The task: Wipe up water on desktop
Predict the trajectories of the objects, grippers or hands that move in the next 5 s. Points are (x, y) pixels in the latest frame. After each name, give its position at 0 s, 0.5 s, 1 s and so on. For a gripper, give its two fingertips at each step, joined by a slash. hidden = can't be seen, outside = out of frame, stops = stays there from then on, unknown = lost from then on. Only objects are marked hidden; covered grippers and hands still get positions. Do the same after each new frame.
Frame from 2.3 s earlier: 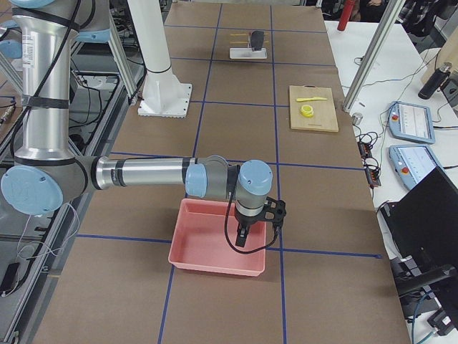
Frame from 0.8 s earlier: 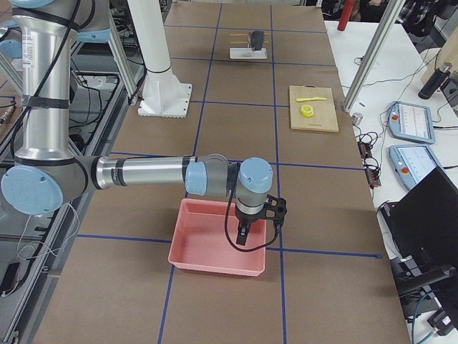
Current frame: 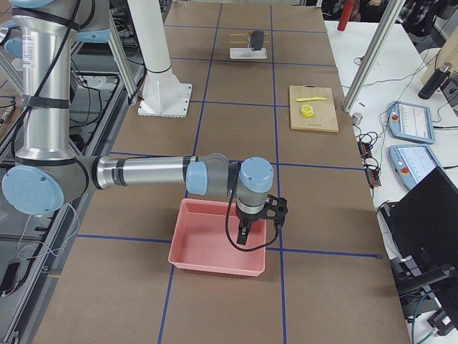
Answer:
grey and pink cloth: (256, 40) (256, 40) (256, 40) (256, 40) (256, 40) (256, 40) (256, 40) (256, 40) (256, 40) (258, 35) (262, 23)
robot's left gripper: outside/(252, 2) outside/(252, 2) outside/(258, 0) outside/(266, 2) (260, 14)/(266, 17) (260, 27)/(267, 30) (260, 31)/(266, 34) (259, 34)/(263, 36) (259, 36)/(261, 36) (259, 31)/(260, 31) (265, 15)/(266, 15)
robot's right gripper: (247, 215)/(242, 240) (248, 214)/(243, 238) (251, 206)/(247, 230) (258, 197)/(256, 221) (258, 196)/(255, 220) (259, 196)/(256, 220) (259, 195)/(257, 219) (259, 193)/(257, 218) (259, 193)/(257, 217) (259, 191)/(257, 215) (263, 184)/(262, 208)

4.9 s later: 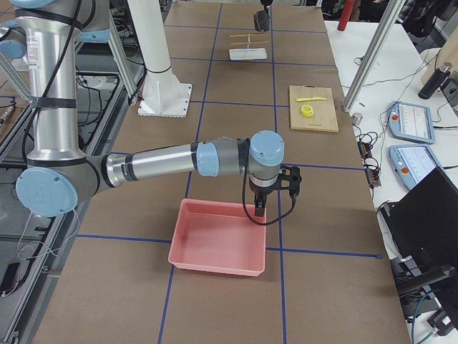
grey and pink cloth: (261, 21) (267, 31) (272, 40) (275, 49) (265, 59) (255, 69) (247, 78) (243, 81) stops
robot's left gripper: (265, 16)/(265, 16) (276, 8)/(276, 8) (280, 22)/(281, 22) (275, 44)/(276, 44) (269, 54)/(270, 54) (257, 63)/(258, 63) (247, 71)/(248, 71) (244, 73)/(245, 73) stops
robot's right gripper: (262, 186)/(260, 211) (265, 153)/(269, 176) (268, 123)/(279, 141) (267, 95)/(280, 109) (251, 79)/(263, 92) (239, 69)/(251, 80) (238, 67)/(250, 78) (238, 66)/(250, 78) (240, 70)/(248, 78) (242, 74)/(245, 76) (243, 75)/(244, 75)

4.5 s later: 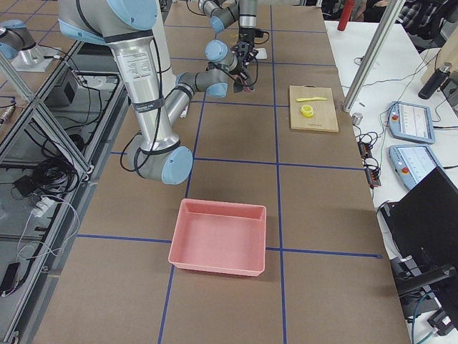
grey and pink cloth: (243, 80) (243, 82) (242, 85) (246, 105) (250, 132) (238, 141) (226, 150) (218, 146) (225, 151) (238, 161) (252, 172)
robot's left gripper: (243, 72)/(244, 72) (243, 72)/(244, 72) (242, 66)/(252, 67) (253, 52)/(268, 53) (265, 32)/(277, 33) (266, 18)/(276, 20) (268, 10)/(277, 12) stops
robot's right gripper: (243, 74)/(245, 76) (243, 75)/(244, 75) (240, 76)/(241, 76) (244, 93)/(245, 94) (251, 122)/(252, 122) (240, 138)/(241, 139) (230, 141)/(231, 142) (219, 136)/(219, 136) (221, 138)/(222, 139) (243, 156)/(244, 157) (265, 169)/(265, 169)

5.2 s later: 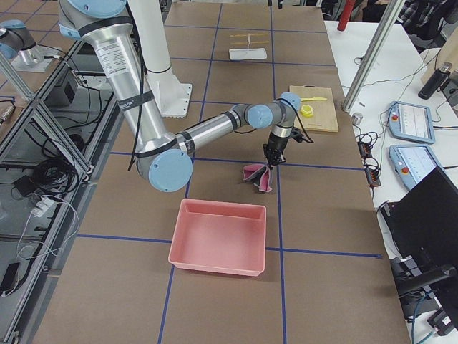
grey and pink cloth: (258, 176) (245, 158) (234, 146) (230, 152) (227, 157) (246, 157) (265, 157) (265, 171) (260, 189) (245, 212) (230, 235)
robot's left gripper: (269, 9)/(279, 11) (270, 10)/(279, 13) (271, 9)/(281, 12) (272, 8)/(281, 11) (272, 8)/(281, 11) (272, 8)/(281, 11) (272, 4)/(281, 7) outside/(270, 1) outside stops
robot's right gripper: (268, 169)/(269, 170) (255, 150)/(256, 151) (227, 128)/(228, 129) (218, 133)/(218, 134) (235, 153)/(236, 154) (256, 167)/(257, 168) (273, 150)/(274, 151) (281, 143)/(281, 144) (266, 179)/(266, 180) (231, 213)/(232, 216) (236, 217)/(240, 236)

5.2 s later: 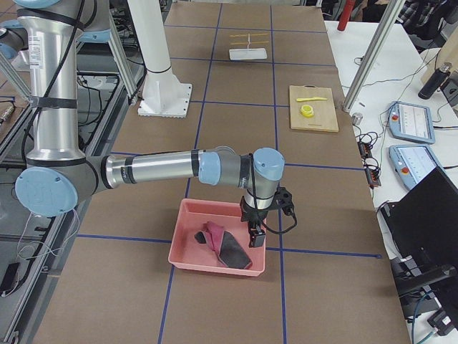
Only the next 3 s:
robot's right gripper: (244, 221)/(251, 245) (258, 218)/(263, 243) (262, 215)/(263, 241) (256, 224)/(253, 250) stops

